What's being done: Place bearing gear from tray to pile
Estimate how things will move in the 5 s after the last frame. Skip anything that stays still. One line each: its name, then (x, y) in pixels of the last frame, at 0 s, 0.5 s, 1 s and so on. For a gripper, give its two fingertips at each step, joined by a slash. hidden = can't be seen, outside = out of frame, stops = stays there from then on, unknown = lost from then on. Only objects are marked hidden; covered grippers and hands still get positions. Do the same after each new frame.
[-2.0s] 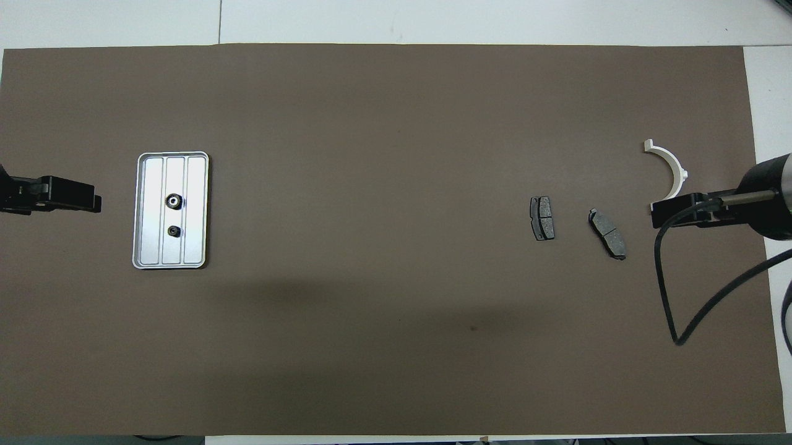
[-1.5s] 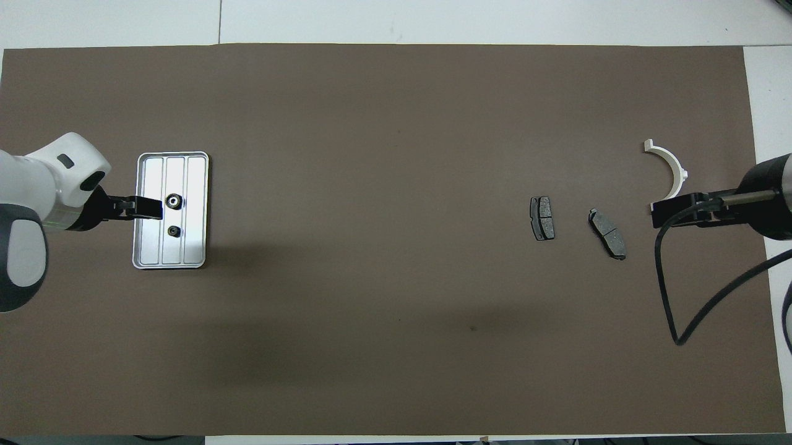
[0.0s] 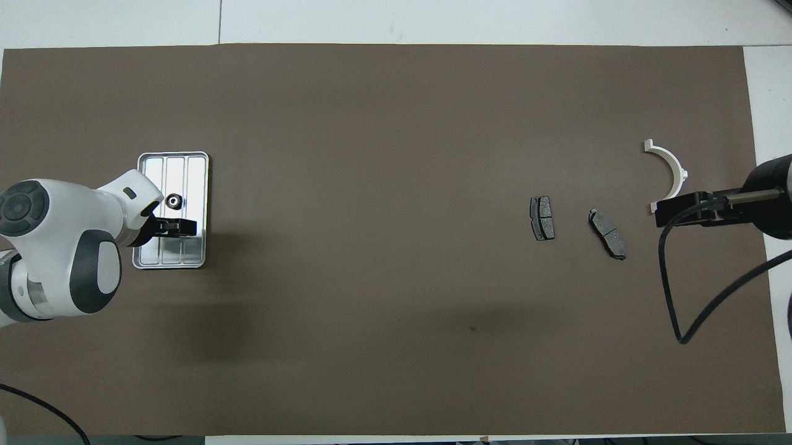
small black bearing gear: hidden (174, 231) (174, 231) (187, 204) (196, 185) hidden hidden hidden hidden hidden (370, 224)
robot's left gripper: (188, 228)/(148, 229) (182, 229)/(153, 230) (174, 230)/(163, 230) (160, 215)/(149, 215) (244, 194)/(233, 197) (346, 227)/(335, 230) (371, 223)/(361, 227) (374, 217)/(365, 221) (373, 219)/(364, 223) (370, 207)/(332, 219) (218, 169)/(167, 176)
robot's right gripper: (735, 214)/(662, 218) (737, 214)/(663, 218) (741, 214)/(667, 217) (749, 214)/(675, 216) (739, 212)/(667, 214) (684, 202)/(624, 203) (649, 188)/(595, 188) (620, 184)/(570, 186) (609, 186)/(559, 187) (605, 188)/(555, 187) (517, 208)/(469, 199)

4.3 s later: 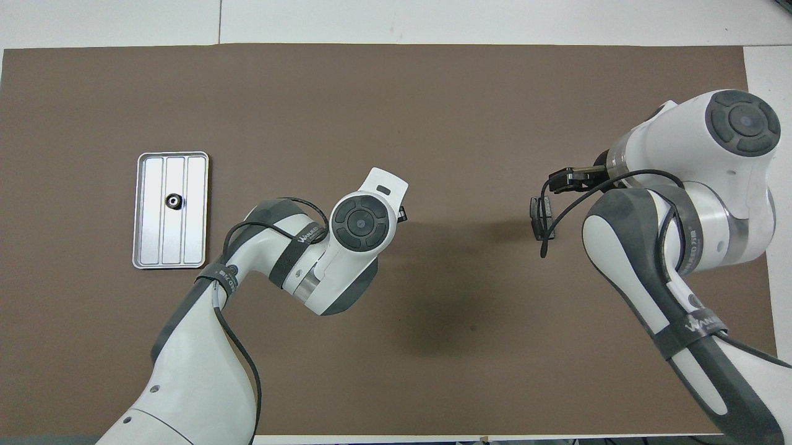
black bearing gear with silver centre: (174, 200) hidden (174, 200) (174, 200) (174, 200) (174, 200) (174, 200) (174, 200) (161, 179) (148, 165) (194, 157)
robot's left gripper: (378, 218)/(353, 227) (279, 175)/(230, 185) (157, 170)/(108, 173) (181, 186)/(136, 188) (180, 197)/(136, 198) (183, 200)/(140, 200) (192, 199)/(152, 200) (179, 199)/(163, 199) (166, 186)/(149, 187) (150, 167)/(132, 169) (276, 174)/(257, 179)
robot's right gripper: (608, 186)/(559, 187) (557, 197)/(507, 192) (466, 220)/(419, 208) (414, 227)/(371, 214) (404, 217)/(364, 205) (397, 222)/(360, 211) (394, 228)/(357, 218) (391, 230)/(358, 219) (378, 225)/(367, 221) (398, 213)/(388, 209) (552, 141)/(539, 139)

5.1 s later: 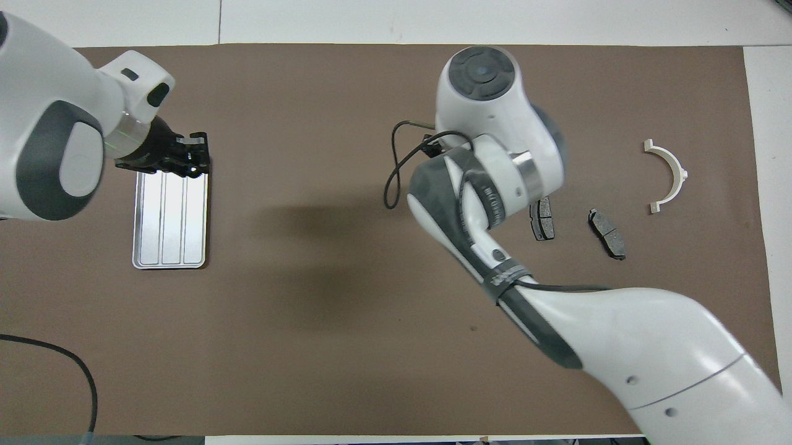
black bearing gear with silver centre: (199, 156) hidden hidden hidden (386, 227) (386, 227) hidden hidden hidden hidden hidden
robot's left gripper: (295, 179)/(277, 185) (388, 220)/(371, 225) (391, 218)/(376, 224) (389, 222)/(375, 227) (396, 214)/(363, 225) (297, 154)/(243, 173) (37, 149)/outside (46, 195)/outside (55, 208)/outside stops
robot's right gripper: (568, 137)/(555, 136) (612, 136)/(600, 133) (595, 155)/(584, 153) (600, 156)/(581, 152) (624, 147)/(581, 138) (633, 133)/(587, 125) (570, 157)/(527, 136) (455, 203)/(421, 176) (406, 229)/(371, 203) (401, 234)/(367, 209) (403, 238)/(373, 217)

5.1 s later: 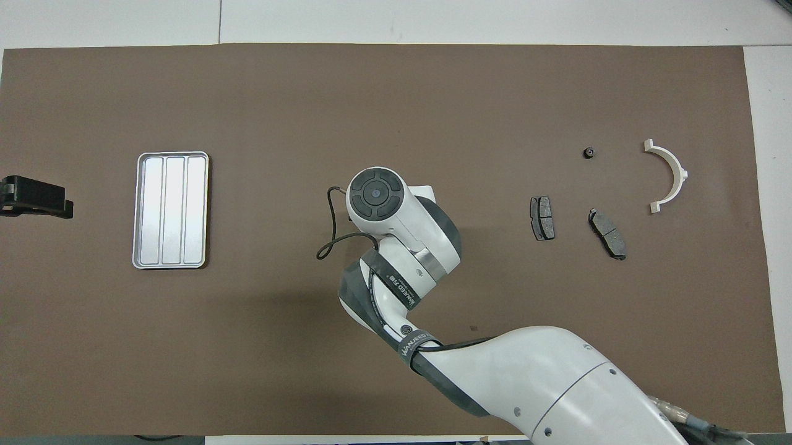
robot's left gripper: (63, 209)/outside (66, 209)/outside (71, 208)/outside (90, 205)/(19, 208) stops
robot's right gripper: (400, 235)/(376, 218) (395, 230)/(382, 221) (450, 191)/(436, 183) (559, 145)/(543, 141) (556, 154)/(540, 151) (556, 157)/(541, 154) (565, 158)/(532, 151) (574, 156)/(532, 147) (598, 149)/(553, 144) (674, 163)/(612, 165) (740, 232)/(661, 237)

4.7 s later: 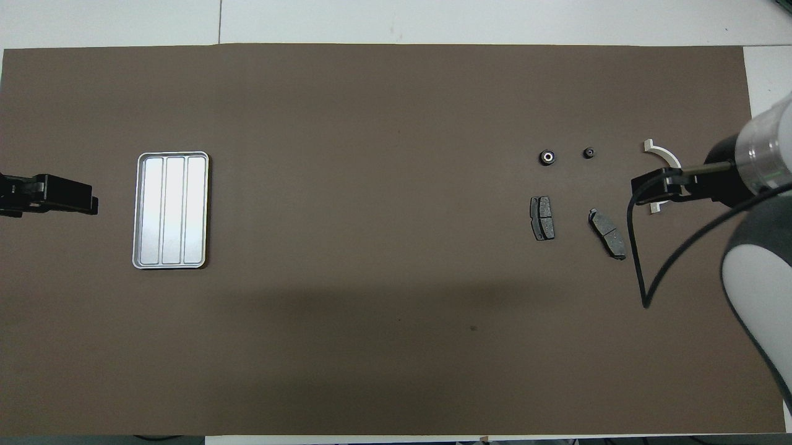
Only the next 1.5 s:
robot's right gripper: (712, 193)/(641, 197) (739, 239)/(660, 243) (736, 238)/(658, 242) (731, 239)/(654, 243)

